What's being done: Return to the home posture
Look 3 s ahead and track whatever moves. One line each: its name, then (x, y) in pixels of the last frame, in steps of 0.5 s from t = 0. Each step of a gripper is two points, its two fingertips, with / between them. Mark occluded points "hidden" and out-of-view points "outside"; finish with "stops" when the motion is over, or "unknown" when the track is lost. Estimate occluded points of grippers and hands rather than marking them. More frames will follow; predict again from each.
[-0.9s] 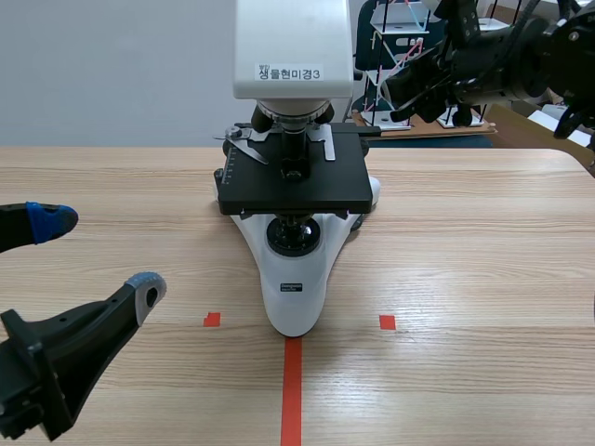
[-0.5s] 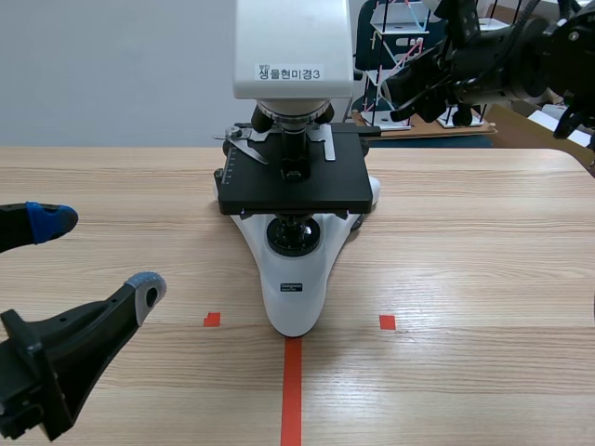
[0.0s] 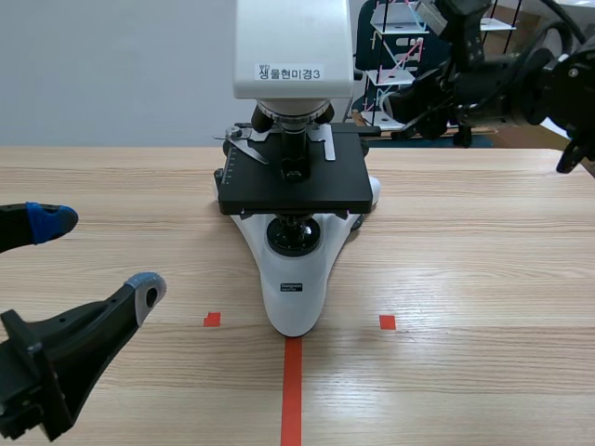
robot's right gripper: (389, 101)/(389, 101) (455, 113)/(472, 102) (503, 219)/outside (500, 228)/outside stops

